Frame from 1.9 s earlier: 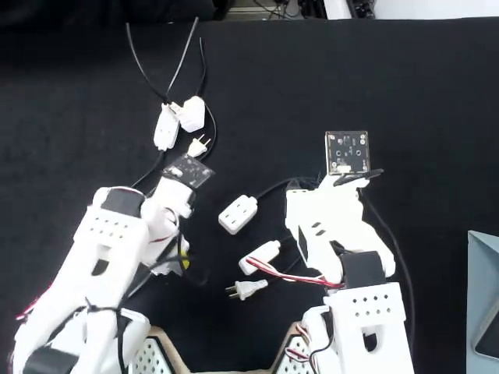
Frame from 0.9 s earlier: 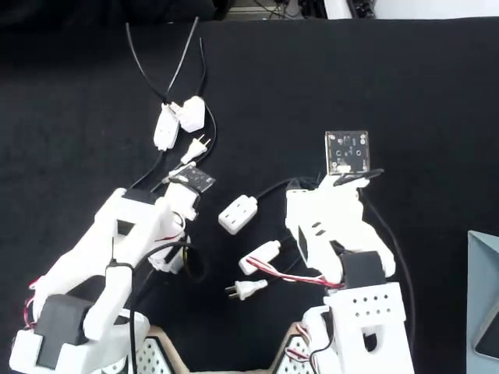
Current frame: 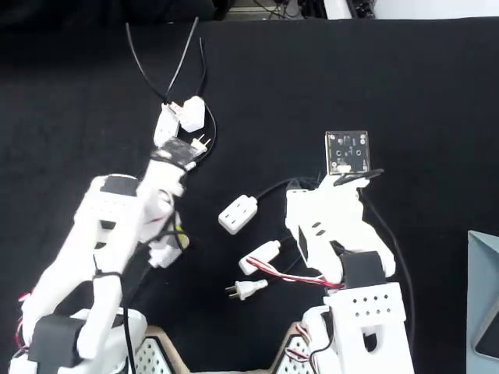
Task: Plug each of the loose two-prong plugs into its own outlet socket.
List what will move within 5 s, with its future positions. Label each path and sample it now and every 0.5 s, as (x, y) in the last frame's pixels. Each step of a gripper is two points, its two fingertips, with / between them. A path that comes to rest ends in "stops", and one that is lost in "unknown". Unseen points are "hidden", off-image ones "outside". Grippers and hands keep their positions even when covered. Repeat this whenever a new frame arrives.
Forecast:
white outlet socket with black cord: (167, 249) (159, 243) (159, 242) (163, 244) (178, 251) stops
left gripper: (150, 241)/(183, 250) (141, 228)/(167, 238) (145, 232)/(170, 244) (152, 238)/(177, 251) (165, 243)/(190, 257) (157, 237)/(185, 247) (142, 233)/(170, 241) (121, 228)/(148, 232) (110, 222)/(138, 222) (109, 218)/(136, 217) (109, 218)/(136, 218)
right gripper: (293, 180)/(316, 183) (293, 180)/(316, 183) (292, 180)/(314, 183) (291, 180)/(313, 183) (291, 180)/(313, 183) (291, 180)/(313, 183) (295, 188)/(320, 190) (295, 217)/(325, 215) (294, 243)/(325, 239) (301, 253)/(324, 249) (312, 247)/(323, 247)

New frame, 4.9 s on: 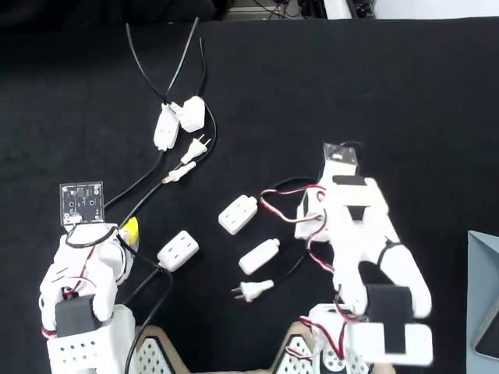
white two-prong plug with black cord: (253, 290) (273, 272) (292, 255) (308, 241) (309, 241) (312, 244) (310, 237) (311, 231) (313, 234) (312, 236) (313, 240)
right gripper: (311, 250)/(323, 249) (316, 236)/(326, 236) (321, 222)/(329, 222) (320, 216)/(330, 217) (301, 242)/(325, 240) (301, 248)/(323, 247) (303, 236)/(319, 236) (304, 230)/(320, 230) (306, 231)/(327, 232) (304, 238)/(326, 238) (305, 240)/(323, 241)

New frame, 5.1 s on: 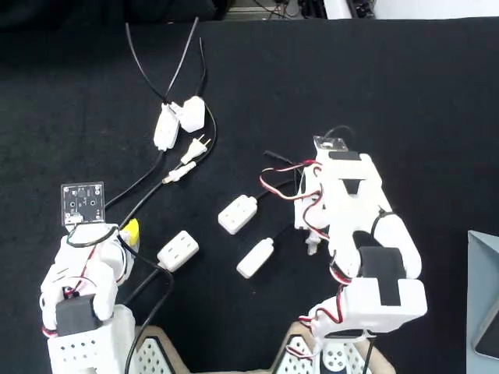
white two-prong plug with black cord: (313, 241) (312, 231) (304, 214) (280, 222) (281, 231) (289, 244) (298, 258) (299, 261) (300, 261) (299, 262) (299, 240)
left gripper: (109, 219)/(136, 219) (108, 219)/(136, 218) (102, 217)/(134, 210) (98, 214)/(132, 204) (98, 214)/(133, 205) (98, 214)/(133, 205) (98, 214)/(133, 205) (98, 214)/(133, 205) (98, 214)/(133, 205) (98, 214)/(133, 205) (99, 207)/(136, 199)
right gripper: (306, 241)/(322, 242) (304, 231)/(320, 231) (296, 215)/(312, 212) (273, 225)/(290, 219) (276, 237)/(295, 231) (283, 248)/(302, 242) (290, 258)/(310, 253) (291, 260)/(309, 255) (292, 260)/(309, 256) (291, 261)/(307, 256) (291, 240)/(307, 236)

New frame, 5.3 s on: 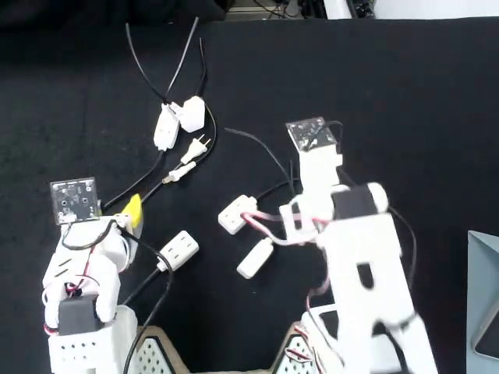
white two-prong plug with black cord: (299, 216) (271, 199) (221, 224) (241, 231) (224, 232) (197, 232) (188, 230) (185, 227) (182, 228) stops
left gripper: (101, 200)/(138, 194) (137, 180)/(176, 179) (161, 184)/(202, 187) (184, 198)/(224, 211) (96, 188)/(135, 180) (64, 212)/(99, 194) (60, 219)/(95, 199) stops
right gripper: (292, 219)/(308, 215) (263, 203)/(279, 197) (214, 231)/(228, 219) (230, 236)/(242, 223) (217, 239)/(228, 225) (192, 239)/(203, 227) (183, 237)/(194, 224) (179, 233)/(190, 221) (177, 234)/(188, 221) stops

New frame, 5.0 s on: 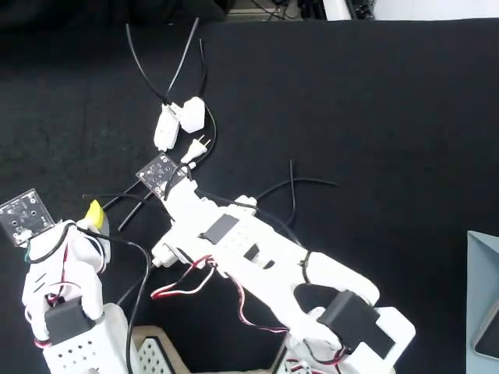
white outlet socket with black cord: (172, 247) (177, 246) (177, 246) (177, 246) (177, 246) (177, 246) hidden hidden hidden (158, 161) (161, 164)
left gripper: (60, 219)/(95, 199) (53, 209)/(87, 189) (24, 186)/(71, 168) (88, 189)/(135, 189) (141, 231)/(177, 243) (161, 250)/(191, 266) (158, 233)/(184, 249) (146, 208)/(168, 220) (133, 182)/(153, 192) (141, 164)/(163, 174) (144, 159)/(175, 168)
right gripper: (173, 235)/(185, 221) (176, 238)/(193, 220) (221, 219)/(242, 203) (257, 212)/(280, 203) (264, 208)/(288, 200) (264, 209)/(288, 201) (264, 209)/(288, 201) (264, 209)/(288, 201) (264, 209)/(288, 201) (264, 211)/(288, 203) (275, 207)/(299, 201)

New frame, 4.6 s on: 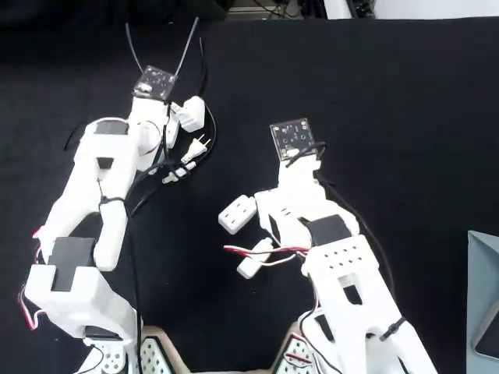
white outlet socket with black cord: (158, 161) (162, 164) (164, 166) (162, 166) hidden hidden hidden (139, 154) (139, 154) hidden hidden
white two-prong plug with black cord: (196, 149) (196, 149) (196, 149) (196, 149) hidden hidden (193, 147) hidden (212, 175) stops
slim white two-prong plug with black cord: (179, 173) (179, 173) (179, 173) (180, 173) (181, 175) (180, 176) (177, 174) (186, 174) (195, 189) (195, 202) (193, 206)
left gripper: (144, 161)/(167, 171) (144, 159)/(178, 168) (149, 160)/(188, 170) (164, 167)/(201, 179) (176, 171)/(212, 184) (175, 169)/(208, 181) (169, 163)/(199, 175) (175, 163)/(200, 174) (193, 173)/(212, 184) (182, 176)/(209, 188) (131, 182)/(166, 188)
right gripper: (264, 211)/(288, 203) (278, 206)/(302, 200) (286, 203)/(310, 199) (284, 203)/(310, 199) (284, 202)/(310, 198) (284, 202)/(310, 198) (284, 202)/(310, 198) (284, 202)/(310, 198) (284, 202)/(310, 198) (284, 202)/(310, 198) (279, 203)/(306, 198)

